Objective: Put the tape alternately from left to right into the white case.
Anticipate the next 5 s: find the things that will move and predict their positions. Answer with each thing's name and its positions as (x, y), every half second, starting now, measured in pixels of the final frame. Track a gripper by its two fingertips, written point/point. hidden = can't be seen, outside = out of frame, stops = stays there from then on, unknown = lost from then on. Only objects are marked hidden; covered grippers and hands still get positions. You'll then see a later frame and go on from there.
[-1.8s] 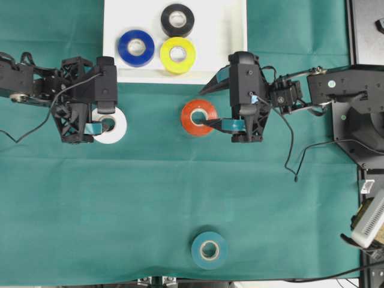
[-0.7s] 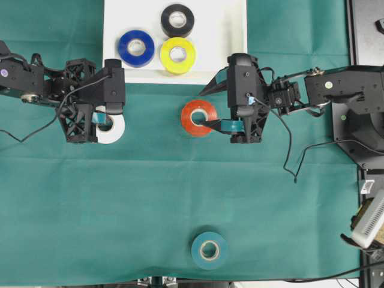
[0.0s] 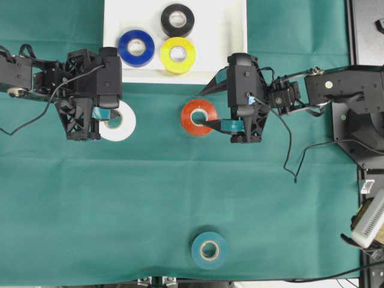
white tape roll: (116, 121) (131, 104) (163, 79) (178, 69) (193, 59) (206, 49) (210, 37) (213, 30) stops
robot's left gripper: (118, 107)/(118, 110) (131, 94)/(131, 97) (161, 67)/(161, 70) (189, 48)/(190, 51) (206, 37)/(207, 40) (208, 36)/(208, 40) (206, 25)/(209, 50) (202, 24)/(206, 55) (193, 39)/(195, 70) (174, 61)/(174, 92) (146, 77)/(144, 109)

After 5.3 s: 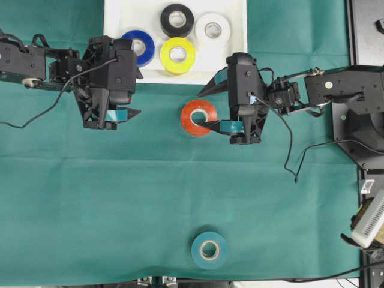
teal tape roll: (209, 250) (209, 250) (209, 250) (209, 250) (209, 250) (209, 250) (209, 250) (209, 250) (209, 251) (208, 252) (203, 224)
robot's left gripper: (143, 79)/(141, 112) (143, 79)/(141, 111) (143, 80)/(141, 112) (144, 80)/(141, 112) (144, 80)/(141, 112) (144, 80)/(141, 112) (142, 81)/(139, 113) (139, 87)/(136, 119) (140, 87)/(136, 119) (139, 87)/(136, 119) (140, 92)/(136, 124)
robot's right gripper: (200, 125)/(202, 92) (202, 138)/(201, 106) (211, 165)/(206, 133) (219, 189)/(210, 157) (230, 213)/(217, 181) (218, 238)/(203, 207) (208, 257)/(194, 226) (205, 254)/(191, 225) (206, 250)/(196, 228) (203, 245)/(198, 235) (203, 245)/(198, 234)

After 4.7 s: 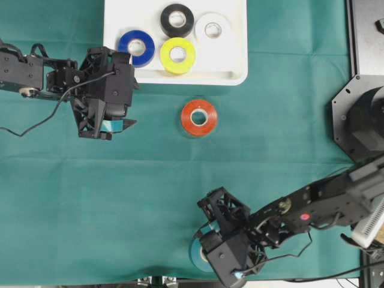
teal tape roll: (208, 253) (200, 204) (195, 154) (204, 106) (213, 58) (216, 49) (218, 53) stops
robot's left gripper: (140, 88)/(136, 120) (140, 94)/(136, 126) (140, 98)/(135, 129) stops
robot's right gripper: (203, 247)/(198, 237) (198, 227)/(193, 216) (190, 152)/(189, 141) (198, 86)/(200, 75) (213, 43)/(217, 32) (219, 39)/(223, 29) (216, 44)/(224, 24) (214, 48)/(226, 20) (216, 48)/(228, 19) (219, 85)/(225, 52) (236, 115)/(236, 82)

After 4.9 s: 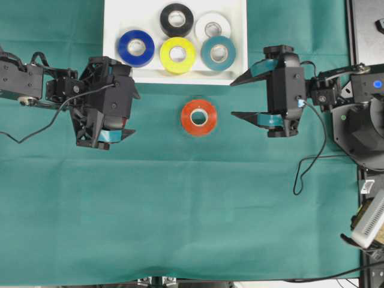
red tape roll: (199, 118) (199, 118) (199, 118) (199, 118) (198, 118) (198, 118) (198, 118) (197, 118) (190, 109) (178, 88) hidden
robot's left gripper: (140, 99)/(135, 131) (147, 100)/(142, 132) (175, 109)/(166, 139) (195, 118)/(181, 144) (202, 118)/(187, 142) (201, 119)/(190, 137) (195, 130)/(194, 132) (195, 131)/(194, 133) (190, 128)/(188, 131) (177, 94)/(176, 97) (153, 46)/(152, 49)
robot's right gripper: (233, 114)/(233, 81) (238, 115)/(238, 82) (239, 115)/(239, 83) (240, 116)/(240, 83) (241, 119)/(241, 86) (243, 120)/(243, 88) stops

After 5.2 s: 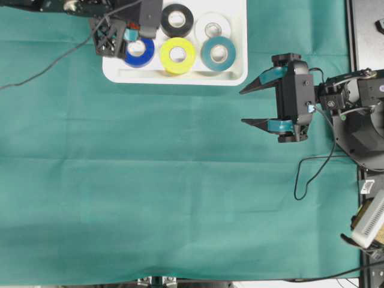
robot's left gripper: (146, 31)/(145, 34) (140, 20)/(140, 23) (140, 11)/(138, 31) (130, 39)/(126, 59) (128, 82)/(121, 100) (127, 96)/(120, 115) (114, 94)/(111, 114) (96, 93)/(94, 113) (82, 90)/(79, 111) (68, 89)/(67, 110) (58, 87)/(56, 109)
robot's right gripper: (245, 121)/(244, 89) (245, 121)/(244, 89) (245, 121)/(244, 89) (245, 121)/(244, 89) (245, 121)/(244, 89) (250, 121)/(249, 88) (256, 120)/(255, 86) (266, 115)/(267, 80) (280, 112)/(281, 77) (282, 110)/(283, 76) (288, 111)/(290, 77)

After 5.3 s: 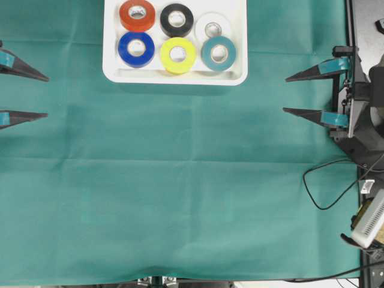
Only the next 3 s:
robot's left gripper: (50, 86)/(49, 108) (30, 84)/(29, 106) (19, 83)/(19, 106) (16, 83)/(15, 105) stops

